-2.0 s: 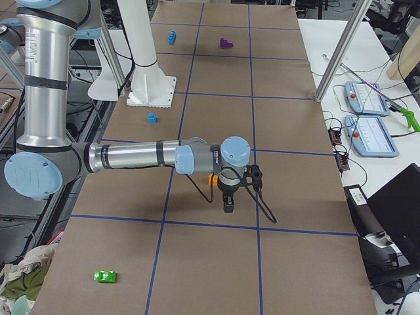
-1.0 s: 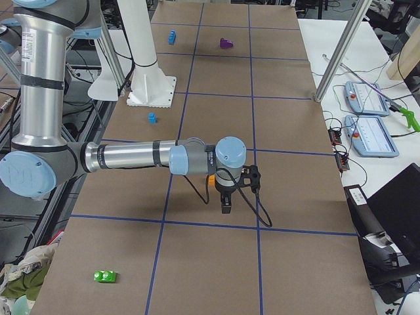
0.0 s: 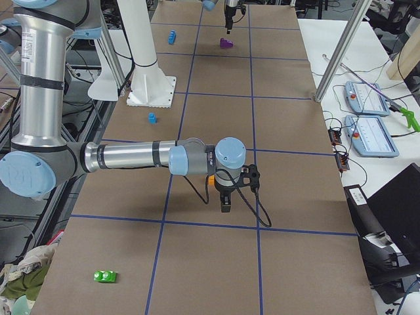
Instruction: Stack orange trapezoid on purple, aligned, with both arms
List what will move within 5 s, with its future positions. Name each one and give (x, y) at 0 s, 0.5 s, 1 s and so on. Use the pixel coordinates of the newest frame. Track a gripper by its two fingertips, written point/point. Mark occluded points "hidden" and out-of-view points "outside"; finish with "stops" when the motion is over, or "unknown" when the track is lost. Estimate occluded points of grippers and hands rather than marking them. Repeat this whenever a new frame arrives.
purple trapezoid block: (226, 44) (226, 44) (226, 45) (227, 50) (228, 61) (226, 75) (224, 89) (224, 93) stops
robot's left gripper: (226, 28)/(227, 34) (222, 38)/(223, 45) (221, 42)/(222, 47) (226, 46)/(226, 49) (218, 63)/(218, 67) (216, 85)/(215, 89) (219, 92)/(219, 96) (220, 93)/(220, 96) (220, 92)/(220, 96) (220, 93)/(220, 96) (223, 87)/(223, 96)
robot's right gripper: (223, 185)/(224, 207) (223, 184)/(224, 206) (222, 184)/(224, 206) (222, 184)/(223, 206) (222, 182)/(223, 204) (222, 180)/(223, 202) stops

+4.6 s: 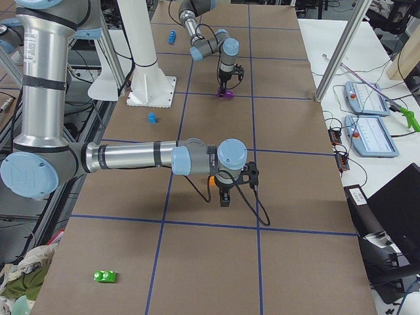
orange trapezoid block: (215, 180) (215, 180) (215, 180) (215, 180) (215, 180) (216, 178) (218, 172) (221, 161) (223, 133) (225, 104) (225, 87)
robot's left gripper: (220, 92)/(220, 97) (226, 85)/(225, 94) (228, 78)/(229, 88) (229, 77)/(229, 87) (229, 77)/(230, 87) (229, 77)/(230, 87) (229, 77)/(230, 86) (229, 74)/(229, 83) (227, 61)/(226, 69) (228, 48)/(226, 56) (229, 42)/(227, 50)
robot's right gripper: (221, 179)/(223, 201) (221, 175)/(223, 196) (224, 158)/(225, 177) (222, 161)/(222, 178) (219, 167)/(219, 184) (213, 172)/(214, 188) (212, 178)/(212, 185) (220, 161)/(220, 167) (227, 129)/(227, 134) (223, 97)/(223, 102) (224, 86)/(224, 90)

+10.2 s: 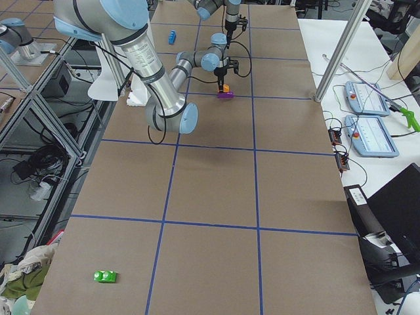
robot's left gripper: (229, 41)/(227, 49) (229, 41)/(227, 49) (229, 41)/(227, 49) (229, 41)/(227, 49) (228, 41)/(227, 49) (229, 39)/(227, 47) (233, 25)/(230, 32) (235, 1)/(232, 7) outside stops
robot's right gripper: (221, 90)/(221, 93) (221, 91)/(221, 94) (221, 91)/(221, 95) (221, 91)/(221, 95) (222, 85)/(223, 94) (223, 86)/(222, 97) (230, 112)/(231, 125) (232, 156)/(236, 173) (228, 192)/(231, 213) (227, 203)/(229, 225) (227, 198)/(230, 221)

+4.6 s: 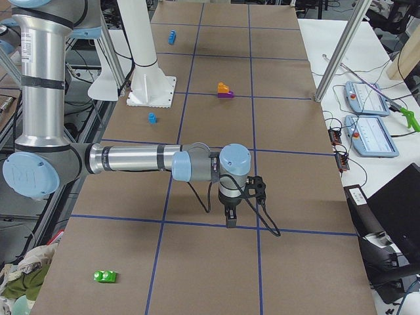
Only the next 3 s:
robot's right gripper: (227, 201)/(229, 224) (227, 197)/(230, 220) (226, 195)/(229, 217) (224, 195)/(227, 217) (225, 194)/(228, 216) stops

